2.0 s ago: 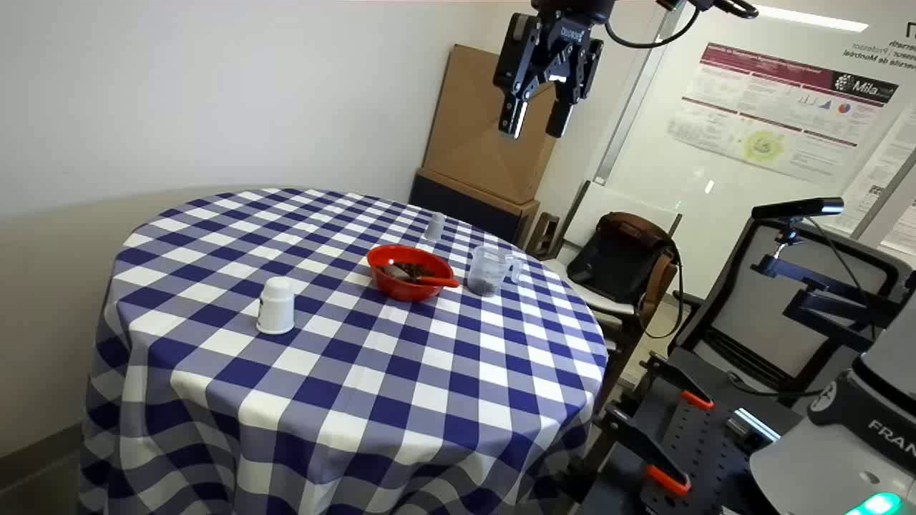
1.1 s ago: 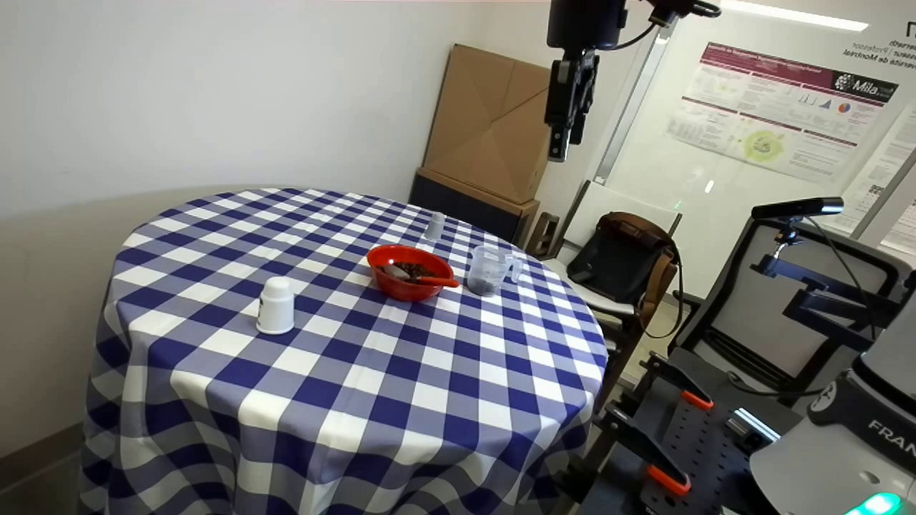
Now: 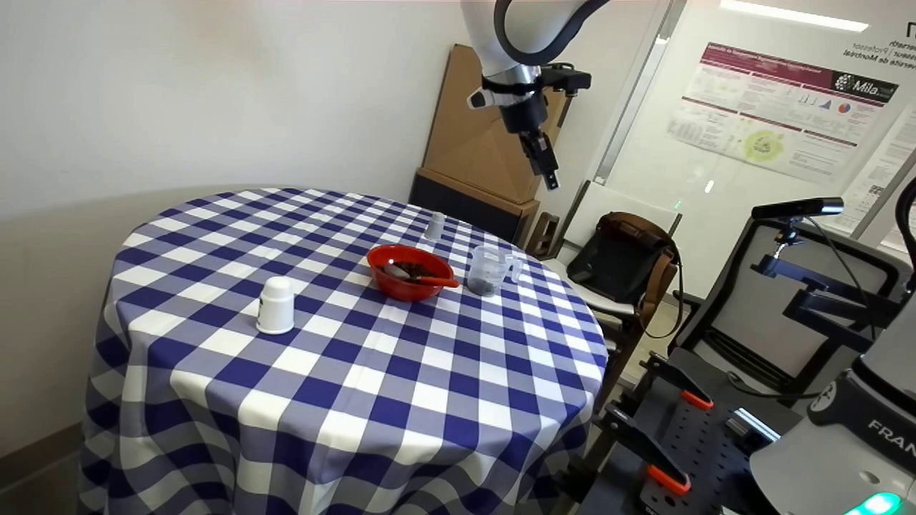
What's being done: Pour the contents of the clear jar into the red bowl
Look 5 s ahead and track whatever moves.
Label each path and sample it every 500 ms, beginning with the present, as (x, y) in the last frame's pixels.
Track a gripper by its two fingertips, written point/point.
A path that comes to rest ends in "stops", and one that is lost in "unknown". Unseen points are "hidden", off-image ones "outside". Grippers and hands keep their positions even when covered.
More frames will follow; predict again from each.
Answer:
gripper: (540, 172)/(553, 188) (541, 200)/(556, 216) (560, 237)/(573, 253) (552, 241)/(565, 258) (533, 245)/(546, 263) (516, 241)/(528, 260) (505, 242)/(516, 261) (505, 247)/(518, 265) (510, 259)/(517, 270) (510, 262)/(514, 267) (511, 254)/(515, 260)

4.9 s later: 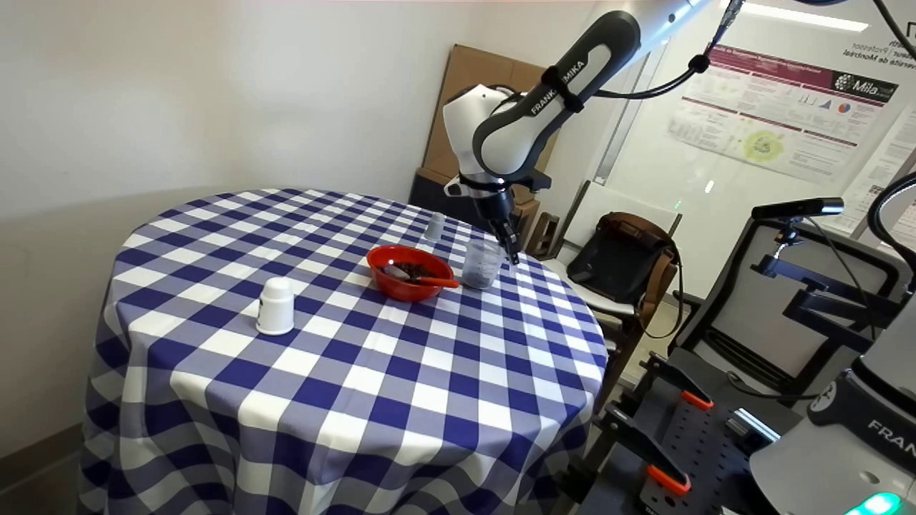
clear plastic measuring jar: (484, 265) (483, 223) (472, 194) (454, 187) (442, 186) hidden hidden (406, 186) (414, 182) (417, 176) (417, 169)
gripper: (511, 257)/(515, 263) (510, 213)/(515, 219) (501, 167)/(507, 175) (478, 155)/(486, 164) (448, 145)/(457, 154) (420, 145)/(431, 153) (400, 148)/(412, 155) (409, 139)/(421, 144) (424, 138)/(437, 143) (432, 130)/(446, 136) (432, 121)/(446, 128)

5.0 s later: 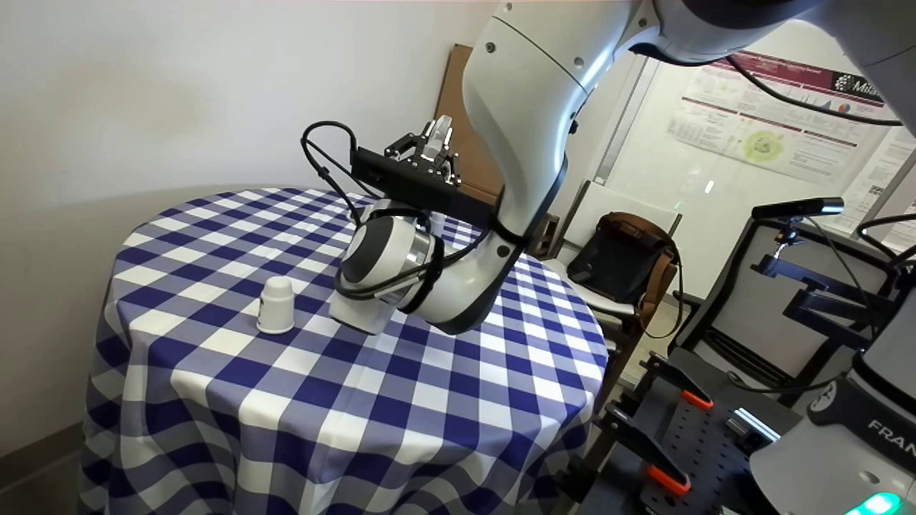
clear plastic measuring jar: (417, 169) (418, 163) (420, 158) (421, 153) (424, 146) (425, 147) (426, 153) (428, 164) (435, 162) (443, 166) (454, 146)
gripper: (432, 121)/(446, 128) (433, 116)/(447, 122) (433, 109)/(448, 116) (432, 104)/(446, 110) (431, 95)/(446, 102) (431, 96)/(446, 102) (432, 99)/(447, 106) (445, 115)/(458, 122) (455, 121)/(467, 130) (462, 126)/(471, 134) (475, 111)/(483, 118)

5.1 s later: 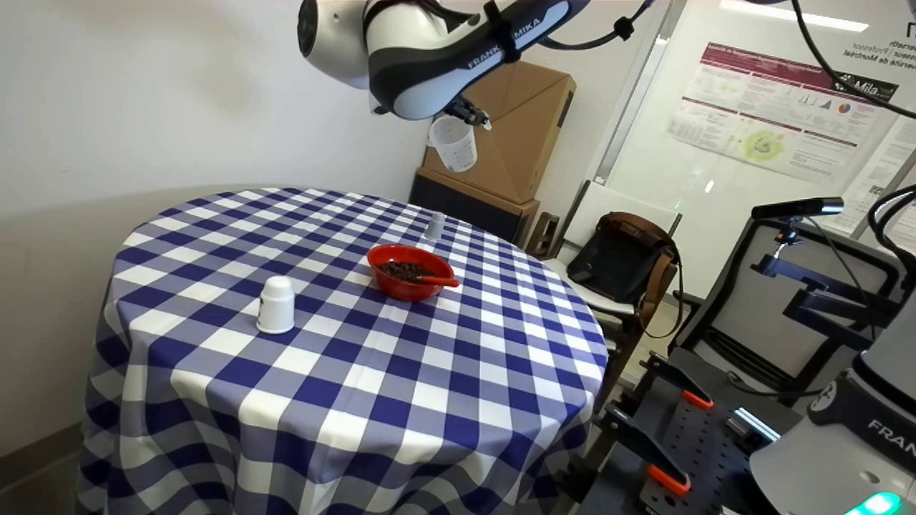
clear plastic measuring jar: (455, 143) (465, 163) (467, 204) (473, 228) (488, 225) (481, 241) (483, 253) (485, 262) stops
gripper: (477, 111)/(485, 118) (489, 142)/(496, 147) (489, 197)/(495, 200) (500, 224)/(506, 225) (516, 219)/(521, 221) (512, 233)/(515, 236) (515, 245)/(515, 249) (517, 250)/(517, 255) (512, 242)/(511, 254) (501, 219)/(498, 232) (490, 178)/(470, 184)

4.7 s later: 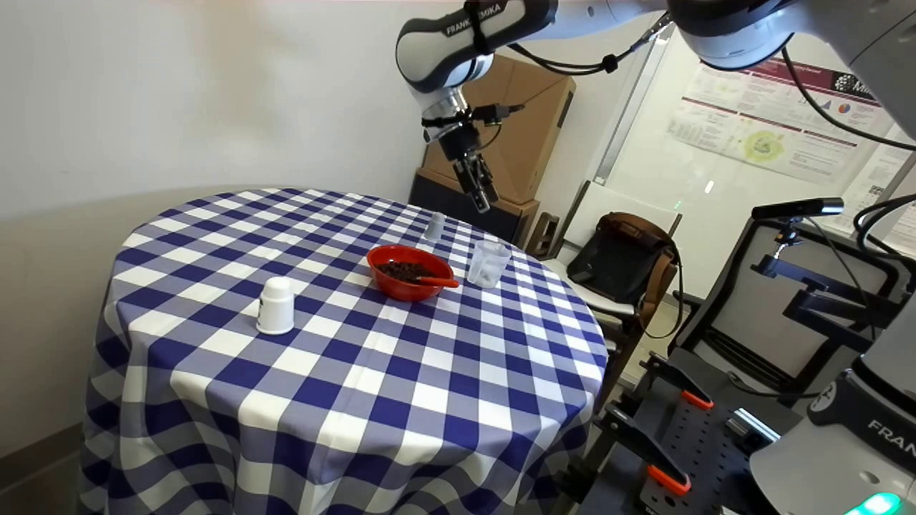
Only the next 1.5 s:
gripper: (497, 200)/(487, 210) (480, 161)/(451, 166) (461, 135)/(429, 144) (470, 143)/(440, 153)

